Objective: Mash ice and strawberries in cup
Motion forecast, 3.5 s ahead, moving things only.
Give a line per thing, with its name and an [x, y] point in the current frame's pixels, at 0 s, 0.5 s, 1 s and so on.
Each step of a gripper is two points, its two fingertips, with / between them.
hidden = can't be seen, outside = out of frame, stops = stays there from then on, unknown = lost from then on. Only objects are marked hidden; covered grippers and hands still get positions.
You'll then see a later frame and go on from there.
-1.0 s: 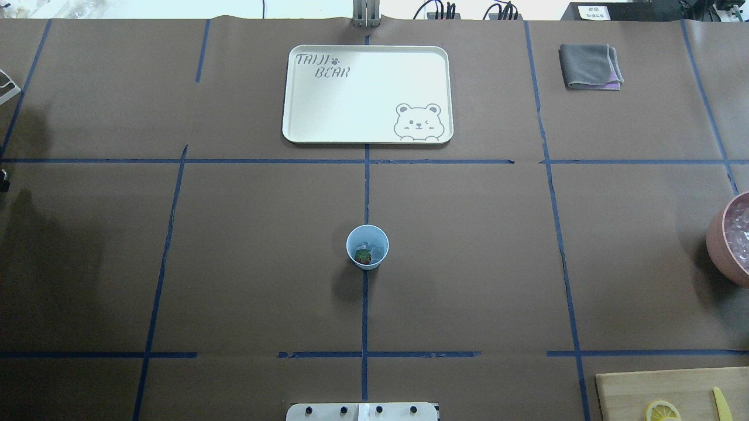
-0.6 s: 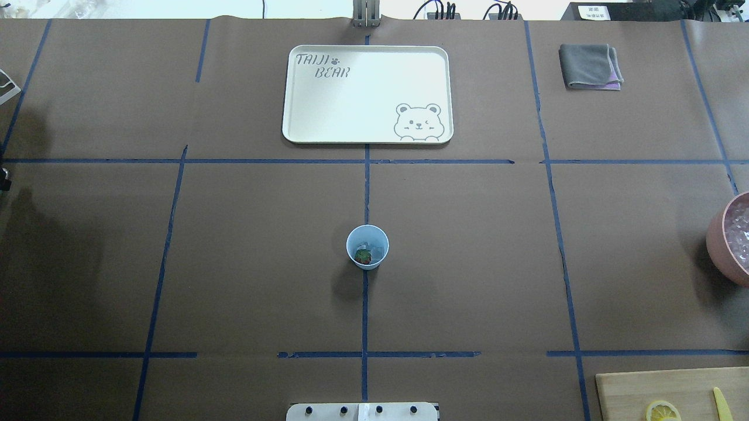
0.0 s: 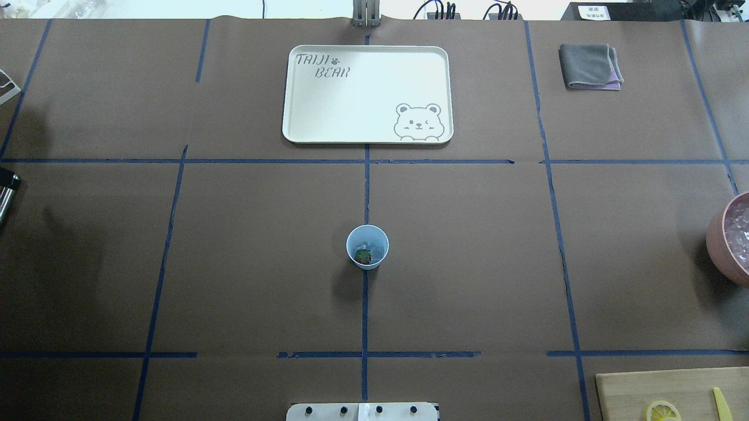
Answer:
robot's left gripper: outside/[16, 185] outside/[7, 168] outside outside outside outside stops

